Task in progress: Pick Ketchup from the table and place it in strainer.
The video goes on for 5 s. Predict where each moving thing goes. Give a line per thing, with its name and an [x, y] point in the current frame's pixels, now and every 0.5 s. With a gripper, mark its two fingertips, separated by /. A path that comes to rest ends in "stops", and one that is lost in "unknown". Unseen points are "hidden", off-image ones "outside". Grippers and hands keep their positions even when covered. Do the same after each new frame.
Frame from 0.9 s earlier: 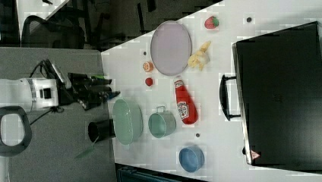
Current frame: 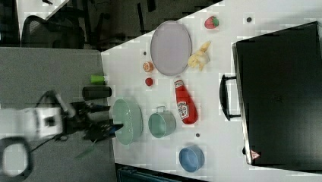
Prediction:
red ketchup bottle: [186, 103] [186, 103] [186, 103] [186, 102] [183, 102] [165, 101] [148, 99] [104, 97] [109, 109] [114, 121] [119, 125]
black robot gripper: [110, 108]/[123, 126] [137, 104]/[148, 116] [165, 101]/[172, 106] [181, 101]/[187, 103] [185, 102]/[191, 104] [168, 101]/[174, 103] [151, 100]/[157, 102] [108, 101]/[112, 102] [113, 113]/[117, 114] [118, 124]/[121, 126] [113, 125]/[117, 128]

